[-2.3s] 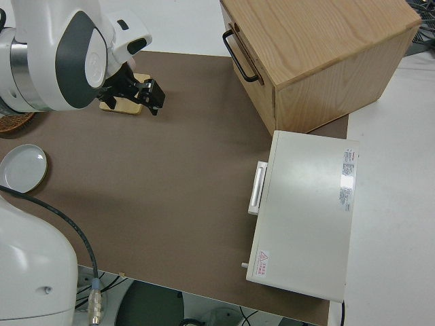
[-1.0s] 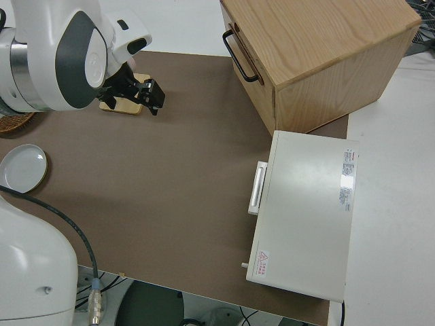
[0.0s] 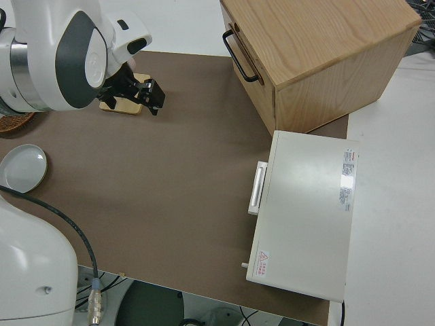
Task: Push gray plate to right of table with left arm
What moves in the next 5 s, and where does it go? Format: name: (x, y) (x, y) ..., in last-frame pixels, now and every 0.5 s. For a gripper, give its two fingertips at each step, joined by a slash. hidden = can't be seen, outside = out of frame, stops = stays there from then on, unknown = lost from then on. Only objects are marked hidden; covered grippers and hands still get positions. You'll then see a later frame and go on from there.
gray plate: (22, 168) (22, 168) (22, 168) (22, 168) (22, 168) (22, 168) (24, 169) (29, 171) (35, 173) (47, 177) (66, 182)
left gripper: outside outside outside outside (4, 170)/(2, 173) (5, 171)/(3, 174) (7, 172)/(5, 175) (12, 172)/(10, 176) (16, 173)/(14, 177) (28, 176)/(26, 180) (46, 183)/(44, 186)

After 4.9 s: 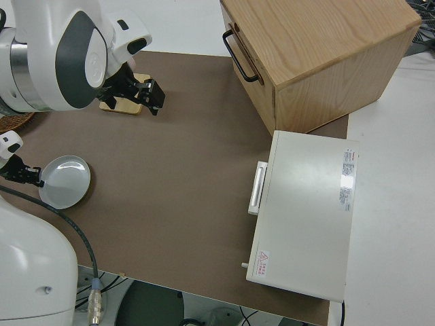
gray plate: (65, 182) (77, 183) (90, 185) (103, 187) (113, 190) (121, 192) (128, 194) (135, 195) stops
left gripper: (44, 183)/(42, 186) (56, 186)/(54, 189) (69, 188)/(67, 192) (81, 191)/(80, 194) (91, 195)/(89, 198) (100, 197)/(98, 200) (108, 198)/(106, 201) (116, 199)/(114, 202) (84, 176)/(72, 179) (49, 152)/(26, 154) (24, 136)/(7, 137)

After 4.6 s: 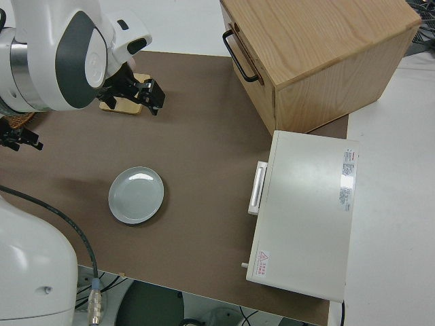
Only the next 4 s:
left gripper: (41, 147)/(17, 149) (20, 133)/(4, 134) outside outside outside outside outside outside outside

